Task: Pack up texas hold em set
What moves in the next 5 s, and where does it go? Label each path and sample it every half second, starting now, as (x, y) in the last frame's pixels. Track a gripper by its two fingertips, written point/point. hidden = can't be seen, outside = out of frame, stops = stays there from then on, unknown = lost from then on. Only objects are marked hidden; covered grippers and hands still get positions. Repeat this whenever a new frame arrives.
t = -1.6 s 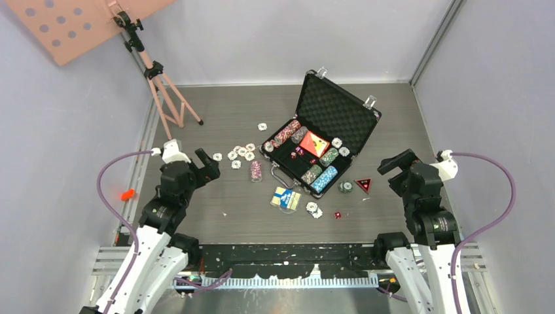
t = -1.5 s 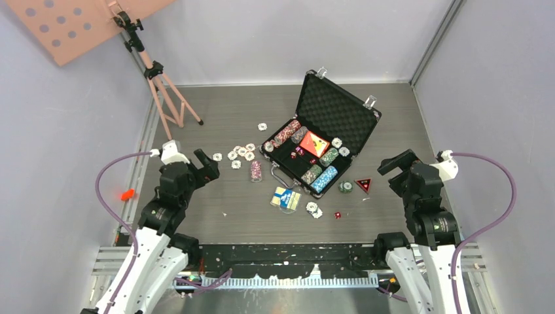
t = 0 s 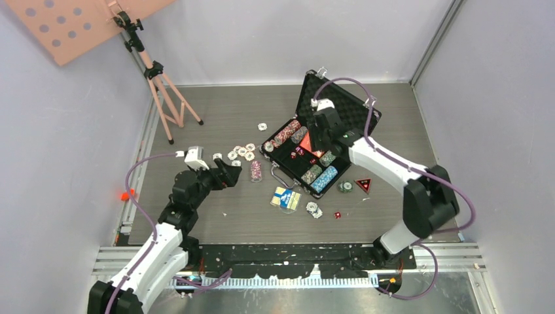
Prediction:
robot's left gripper: (222, 169)/(240, 167) (222, 175)/(239, 174) (222, 175)/(239, 174) (222, 176)/(239, 175) (222, 176)/(239, 175) (222, 176)/(239, 175) (222, 178)/(240, 176) (229, 170)/(247, 168) (245, 169)/(263, 169) (249, 171)/(258, 171) (255, 163)/(265, 165)
robot's right gripper: (314, 144)/(325, 141) (317, 136)/(327, 134) (317, 140)/(323, 139) (319, 143)/(321, 142) (319, 144)/(322, 143) (310, 142)/(313, 141) (308, 144)/(311, 143) (309, 137)/(316, 136) (327, 139)/(335, 138) (337, 145)/(346, 144) (336, 147)/(345, 146)

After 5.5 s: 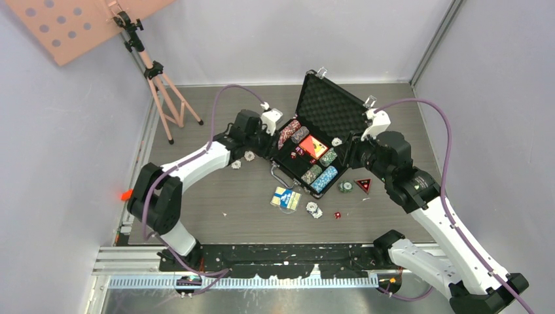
robot's left gripper: (271, 146)/(278, 152) (283, 141)/(289, 147) (284, 139)/(291, 145) (284, 134)/(293, 143) (282, 144)/(282, 144) (281, 155)/(281, 156) (282, 154)/(283, 154) (272, 139)/(278, 142) (261, 140)/(276, 140) (266, 144)/(278, 142) (271, 147)/(281, 144)
robot's right gripper: (335, 148)/(343, 147) (345, 146)/(354, 145) (346, 148)/(355, 147) (346, 148)/(355, 147) (345, 148)/(354, 148) (344, 149)/(353, 148) (345, 148)/(354, 148) (341, 149)/(350, 149) stops

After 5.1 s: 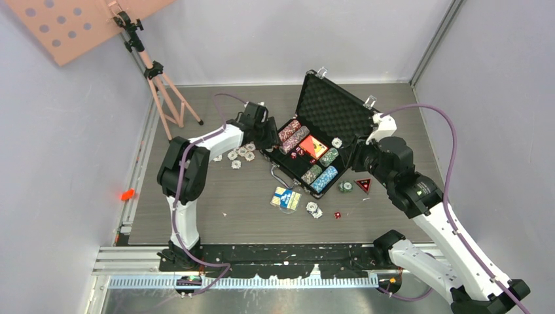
robot's left gripper: (272, 147)/(282, 144) (277, 144)/(286, 140) (279, 143)/(286, 140) (278, 142)/(287, 139) (277, 141)/(286, 138) (272, 140)/(282, 137) (219, 145)/(240, 136) (196, 159)/(216, 145) (199, 163)/(219, 151) stops
robot's right gripper: (340, 150)/(349, 150) (342, 152)/(352, 151) (343, 152)/(352, 151) (343, 152)/(353, 151) (342, 153)/(352, 152) (334, 153)/(346, 152) (277, 161)/(301, 156) (264, 143)/(270, 143) (271, 140)/(271, 140) (274, 143)/(274, 143) (272, 145)/(272, 145)

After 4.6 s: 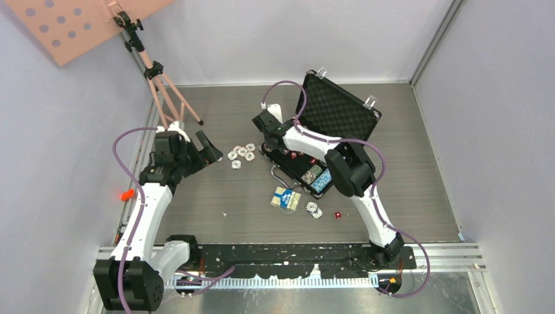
robot's right gripper: (274, 144)/(274, 144) (272, 145)/(272, 145) (271, 146)/(271, 146) (271, 148)/(271, 148) (268, 141)/(273, 140) (256, 139)/(278, 142) (251, 138)/(272, 145) (254, 137)/(275, 144) (258, 141)/(270, 145) (255, 144)/(270, 147) (251, 148)/(268, 150)

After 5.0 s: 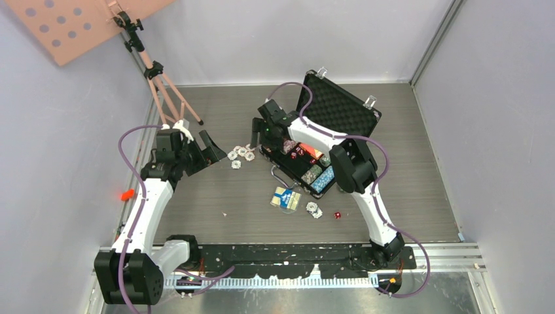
red and white poker chip: (242, 152) (242, 152) (242, 152) (242, 152) hidden (241, 154) (241, 154) (247, 147) (260, 140) (273, 139) hidden
robot's left gripper: (206, 164)/(225, 154) (208, 166)/(226, 155) (205, 164)/(224, 154) (200, 165)/(220, 153) (195, 166)/(216, 153) (195, 166)/(215, 153) (197, 166)/(217, 153) (205, 164)/(223, 152) stops
robot's right gripper: (251, 148)/(268, 150) (250, 147)/(271, 145) (241, 144)/(257, 136) (241, 154)/(254, 145) (236, 155)/(246, 144) (240, 154)/(244, 148) (239, 150)/(239, 150) (244, 150)/(244, 150) (264, 132)/(265, 132) (272, 137)/(272, 137) (274, 139)/(279, 136)

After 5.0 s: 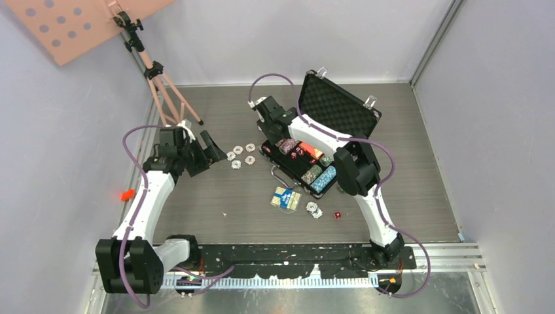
red and white poker chip: (250, 160) (250, 160) (250, 160) (250, 160) (249, 160) (252, 163) (263, 165) (269, 167) (269, 167) (268, 167) (258, 170)
robot's left gripper: (209, 166)/(226, 156) (218, 170)/(237, 162) (234, 157)/(255, 158) (243, 157)/(260, 158) (244, 160)/(256, 161) (243, 163)/(252, 164) (243, 158)/(257, 159) (245, 167)/(266, 171) (245, 164)/(264, 166) (247, 162)/(266, 163) (242, 163)/(258, 165)
robot's right gripper: (273, 140)/(279, 136) (274, 140)/(282, 135) (290, 134)/(301, 130) (306, 145)/(317, 142) (308, 148)/(319, 144) (301, 152)/(312, 150) (293, 147)/(304, 148) (301, 147)/(312, 148) stops

